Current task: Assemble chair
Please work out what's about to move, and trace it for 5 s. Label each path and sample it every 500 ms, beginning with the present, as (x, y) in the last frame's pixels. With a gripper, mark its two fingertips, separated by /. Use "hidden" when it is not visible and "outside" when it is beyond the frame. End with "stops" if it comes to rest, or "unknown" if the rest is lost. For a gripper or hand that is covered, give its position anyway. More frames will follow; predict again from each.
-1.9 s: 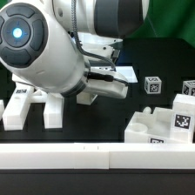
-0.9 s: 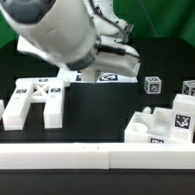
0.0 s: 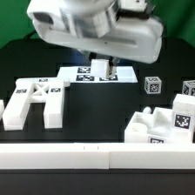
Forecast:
white chair leg: (103, 68) (112, 70) (120, 72) (122, 72) (120, 72) (122, 77) (126, 81) (130, 88) (134, 94) (138, 99) (141, 102)
gripper: (95, 60)/(109, 63) (106, 60)/(122, 62) (114, 57)/(132, 58) (115, 61)/(133, 62) (110, 58)/(129, 59) (116, 63)/(135, 63) (115, 69)/(134, 69) (117, 75)/(137, 75) (123, 77)/(143, 78) (127, 85)/(147, 85) (132, 86)/(151, 87)

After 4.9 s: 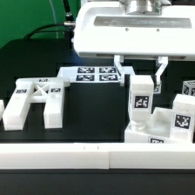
white chair leg: (141, 101) (141, 102) (142, 100) (142, 100) (141, 101) (143, 104) (145, 107) (144, 107) (141, 107) stops
white chair seat with attached leg: (160, 126) (160, 126) (160, 126) (160, 126) (160, 126) (161, 126) (163, 124) stops
gripper: (130, 86)/(150, 87) (132, 86)/(152, 87) (130, 85)/(150, 86) (134, 85)/(153, 86) (130, 85)/(149, 86) (131, 88)/(150, 89) (134, 91)/(153, 92) (136, 93)/(155, 94) (125, 93)/(165, 95) (120, 84)/(163, 88) (119, 75)/(163, 78)

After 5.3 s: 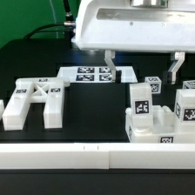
white chair leg: (141, 107) (141, 107) (141, 107) (141, 107) (133, 107) (133, 107) (134, 107) (137, 108) stops
white chair seat with attached leg: (164, 124) (164, 124) (164, 124) (164, 124) (153, 125) (153, 125) (156, 125) (159, 125) stops
gripper: (121, 81)/(164, 82) (120, 83)/(164, 83) (112, 88)/(155, 88) (116, 96)/(152, 97) (124, 97)/(143, 97) (124, 96)/(144, 98) (126, 96)/(143, 100) (130, 96)/(141, 102) (128, 95)/(147, 104) (120, 95)/(159, 103) (115, 97)/(159, 101)

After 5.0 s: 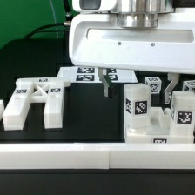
gripper: (115, 97)/(159, 101) (115, 97)/(159, 97) (123, 98)/(156, 97) (129, 98)/(149, 98) (127, 98)/(147, 100) (127, 98)/(143, 102) (129, 97)/(140, 102) (125, 94)/(151, 106) (118, 96)/(157, 104) (119, 98)/(163, 102) (118, 100)/(162, 100)

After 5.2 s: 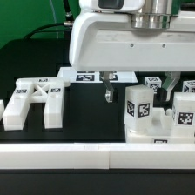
white chair leg: (139, 110) (137, 110) (137, 110) (140, 110) (145, 111) (148, 111) (149, 111) (149, 111) (149, 111) (148, 111) (146, 111)
white chair seat with attached leg: (161, 126) (160, 126) (157, 126) (162, 126) (166, 125) (168, 125) (168, 125) (168, 125) (168, 125) (167, 125) (164, 126)
gripper: (117, 101)/(159, 100) (128, 101)/(146, 100) (128, 100)/(147, 101) (130, 99)/(149, 103) (140, 99)/(153, 105) (136, 97)/(159, 107) (132, 98)/(171, 106) (131, 100)/(175, 104) (128, 101)/(173, 103) (133, 103)/(161, 102) (137, 102)/(156, 102)

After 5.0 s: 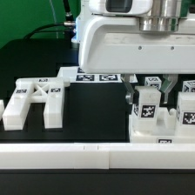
white chair leg: (146, 111) (145, 111) (147, 111) (150, 111) (151, 111) (151, 111) (151, 111) (151, 111) (151, 111) (149, 111) (149, 111)
white chair seat with attached leg: (164, 126) (165, 126) (168, 126) (170, 125) stops
gripper: (137, 102)/(156, 102) (136, 103)/(156, 105) (139, 102)/(156, 106) (143, 101)/(155, 106) (143, 99)/(158, 108) (135, 98)/(170, 109) (130, 101)/(173, 106) (128, 102)/(172, 105) (140, 103)/(160, 104) (140, 103)/(159, 105) (143, 102)/(159, 107)

